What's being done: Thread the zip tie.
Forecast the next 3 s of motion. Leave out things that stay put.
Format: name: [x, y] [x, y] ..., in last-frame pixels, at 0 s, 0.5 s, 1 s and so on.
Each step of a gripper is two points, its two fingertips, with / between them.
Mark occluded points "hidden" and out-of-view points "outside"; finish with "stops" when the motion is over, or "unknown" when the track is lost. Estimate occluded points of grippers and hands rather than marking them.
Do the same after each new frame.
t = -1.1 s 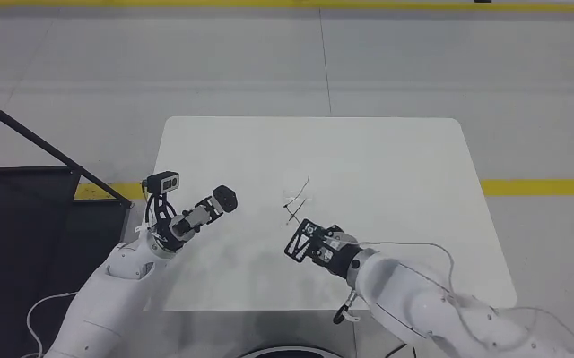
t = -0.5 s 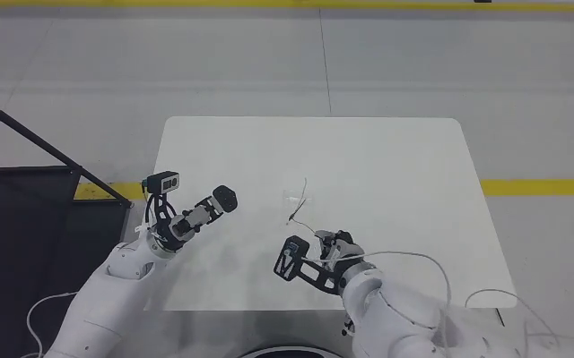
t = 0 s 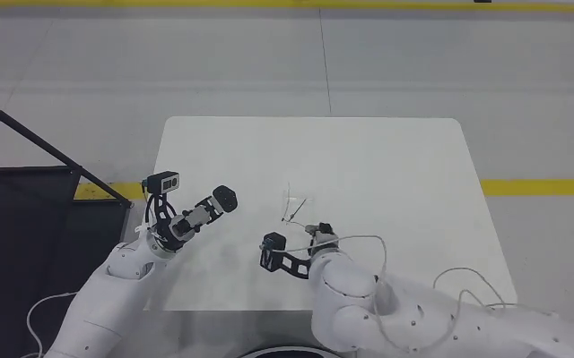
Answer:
thin black zip tie: [289, 210] [289, 205] [290, 200] [292, 197] [297, 202] [301, 204] [304, 205]
robot's right gripper: [316, 230]/[316, 229] [312, 215]/[312, 215] [310, 213]/[310, 213] [317, 214]/[317, 214] [319, 223]/[319, 222] [317, 226]/[318, 216] [324, 244]/[334, 221]

